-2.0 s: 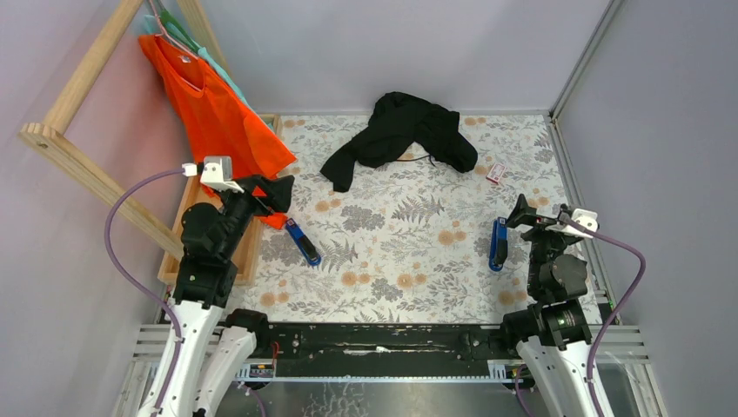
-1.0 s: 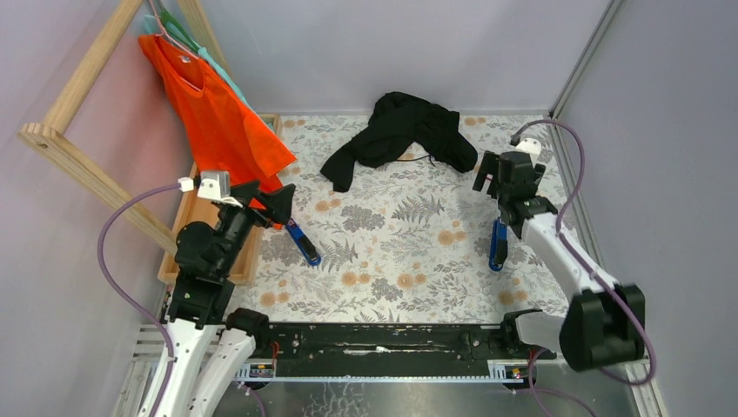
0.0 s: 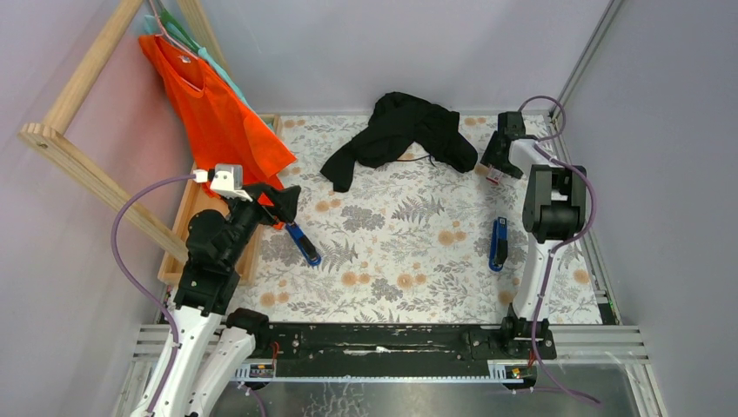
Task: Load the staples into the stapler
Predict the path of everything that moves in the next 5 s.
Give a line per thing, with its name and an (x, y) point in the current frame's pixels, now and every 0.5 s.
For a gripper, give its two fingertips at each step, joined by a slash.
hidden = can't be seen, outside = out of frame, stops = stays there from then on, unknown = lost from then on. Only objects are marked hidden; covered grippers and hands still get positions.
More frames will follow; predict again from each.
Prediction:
small red and white staple box: (496, 174) (496, 174) (495, 177) (461, 210) (427, 242) (401, 277) hidden (385, 276) stops
robot's left gripper: (267, 182)/(299, 185) (267, 182)/(299, 186) (268, 183)/(300, 186) (275, 186)/(306, 189) (290, 201)/(318, 200) (312, 234)/(334, 227) (318, 241)/(339, 232) (331, 244)/(349, 236) (347, 248)/(362, 243) (353, 261)/(364, 255) (354, 267)/(363, 260)
robot's right gripper: (490, 166)/(512, 175) (488, 170)/(505, 176) (490, 175)/(501, 179) (463, 204)/(475, 206) (419, 241)/(431, 238) (391, 275)/(401, 269) (378, 287)/(393, 272) (395, 286)/(409, 271) (398, 280)/(412, 263) (392, 280)/(405, 261) (388, 282)/(397, 264)

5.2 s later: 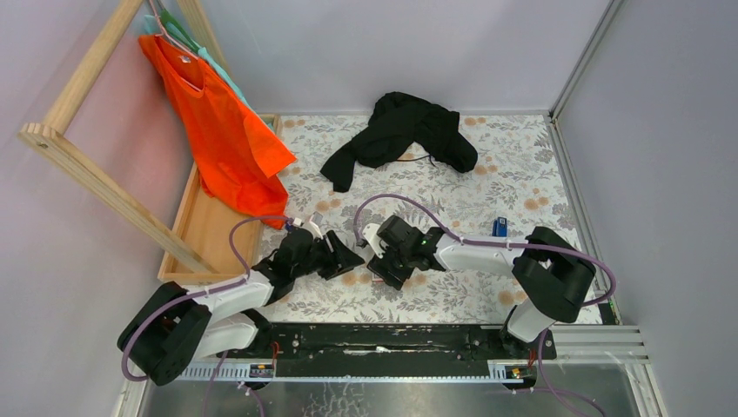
robot's left gripper: (355, 266)/(364, 259) (358, 269)/(366, 263) (362, 275)/(369, 270) (365, 272)/(372, 269) (366, 272)/(372, 270) (368, 274)/(373, 271) (369, 276)/(373, 273) (372, 275)/(375, 271) (372, 272)/(376, 268) (371, 270)/(377, 264) (349, 254)/(364, 249)
robot's right gripper: (388, 283)/(397, 266) (385, 287)/(393, 270) (385, 290)/(392, 273) (385, 289)/(390, 274) (381, 288)/(386, 273) (381, 287)/(384, 274) (380, 287)/(383, 274) (382, 287)/(384, 274) (382, 284)/(384, 271) (379, 281)/(381, 268) (373, 273)/(375, 260)

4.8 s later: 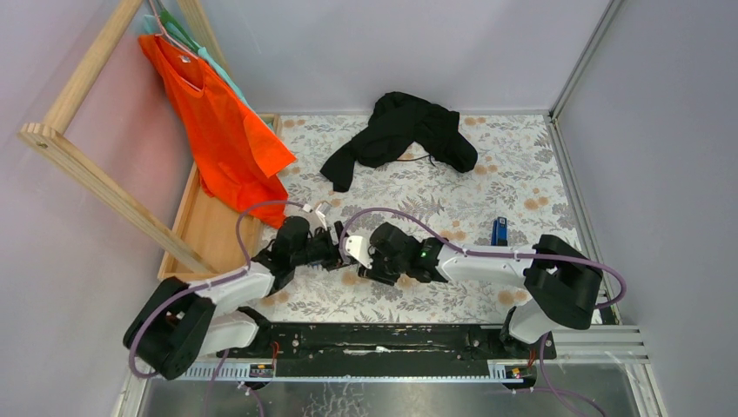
robot's left gripper: (359, 259)/(371, 253) (334, 255)/(355, 247) (314, 232)/(335, 221) (323, 244)/(346, 229) (339, 245)/(362, 229) (335, 245)/(356, 226) (348, 248)/(370, 231) (359, 252)/(379, 238) (362, 251)/(378, 238) (360, 250)/(373, 240) (361, 248)/(372, 241)
robot's right gripper: (375, 276)/(377, 263) (375, 272)/(378, 260) (373, 260)/(380, 248) (376, 265)/(389, 247) (380, 269)/(394, 252) (378, 270)/(388, 257) stops

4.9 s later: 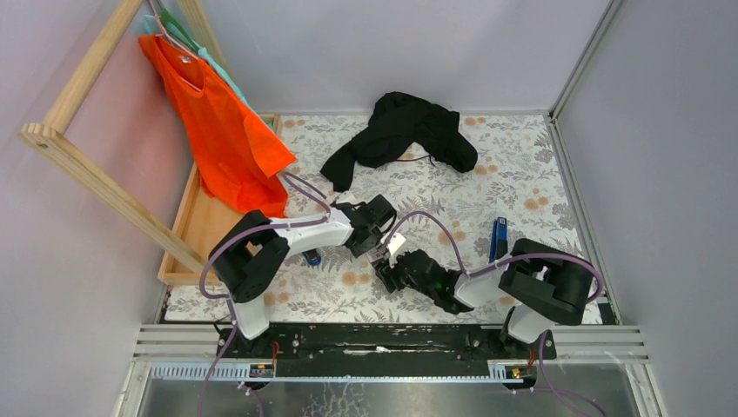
small red and white staple box: (375, 251) (375, 250) (374, 248) (374, 246) (367, 236) (363, 231) stops
tray of silver staples: hidden hidden hidden (377, 253) (377, 252) (379, 252) (380, 250) (387, 237) stops
robot's left gripper: (361, 248)/(373, 241) (361, 249)/(372, 241) (362, 248)/(373, 240) (361, 243)/(372, 235) (351, 231)/(361, 222) (344, 227)/(366, 210) (328, 219)/(354, 199) (306, 239)/(332, 219) (290, 256)/(314, 236) (297, 256)/(313, 244) (301, 257)/(308, 252)
robot's right gripper: (376, 273)/(388, 260) (370, 270)/(383, 257) (374, 265)/(383, 257) (375, 264)/(384, 257) (379, 267)/(388, 260) (378, 269)/(393, 257) (377, 264)/(397, 249) (395, 244)/(417, 233) stops

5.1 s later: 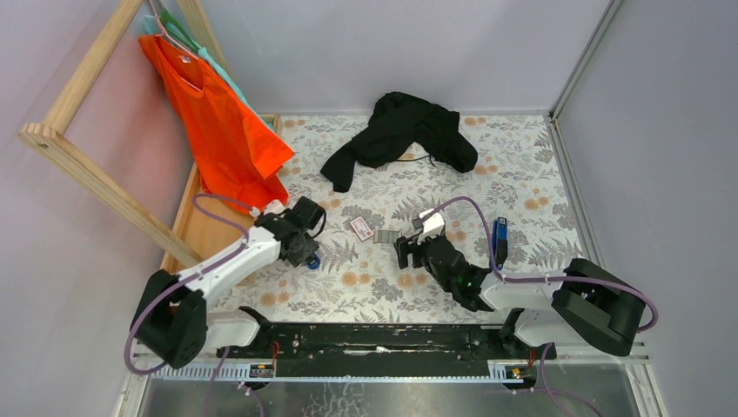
blue stapler: (303, 245) (329, 231) (349, 219) (361, 215) (362, 215) (362, 215) (365, 218) (364, 222) (359, 227) (380, 245) (390, 231)
robot's left gripper: (302, 257)/(309, 250) (327, 244)/(333, 238) (349, 235)/(354, 230) (363, 236)/(368, 230) (366, 238)/(370, 232) (366, 237)/(370, 231) (361, 235)/(364, 230) (329, 217)/(333, 211) (305, 213)/(312, 202) (285, 223)/(301, 202) (338, 220)/(365, 216)
robot's right gripper: (395, 243)/(419, 232) (378, 246)/(400, 233) (371, 248)/(389, 237) (374, 235)/(385, 230) (374, 234)/(384, 230) (373, 234)/(379, 232) (387, 229)/(387, 229) (399, 234)/(399, 234) (399, 244)/(399, 244) (401, 251)/(401, 251) (405, 235)/(405, 235)

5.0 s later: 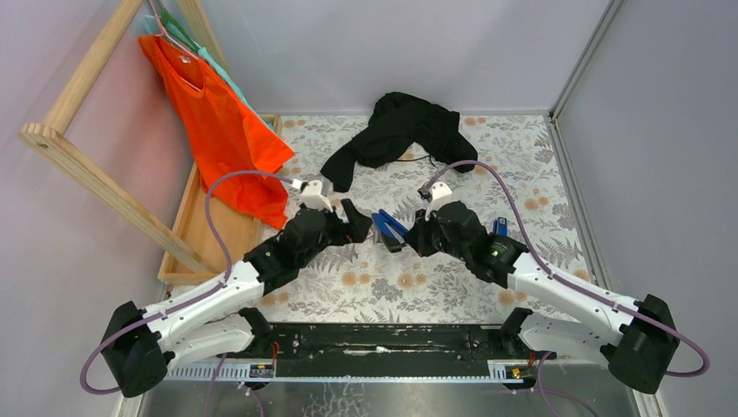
blue stapler: (391, 230) (398, 233) (401, 234) (406, 235) (406, 235) (399, 221) (395, 206) (402, 205) (406, 208) (401, 201) (393, 203)
robot's left gripper: (342, 219)/(370, 218) (380, 221)/(399, 247) (401, 232)/(409, 260) (408, 240)/(410, 250) (381, 235)/(385, 245) (355, 225)/(360, 234) (336, 210)/(351, 221) (328, 206)/(353, 221) (332, 193)/(355, 188) (354, 209)/(373, 191) (362, 209)/(372, 191)
robot's right gripper: (406, 235)/(406, 235) (417, 232)/(417, 232) (415, 239)/(415, 239) (416, 241)/(416, 241) (428, 229)/(428, 229) (439, 205)/(439, 205) (438, 187)/(438, 187) (438, 186)/(438, 186) (438, 198)/(438, 198) (428, 199)/(428, 199) (415, 199)/(415, 199)

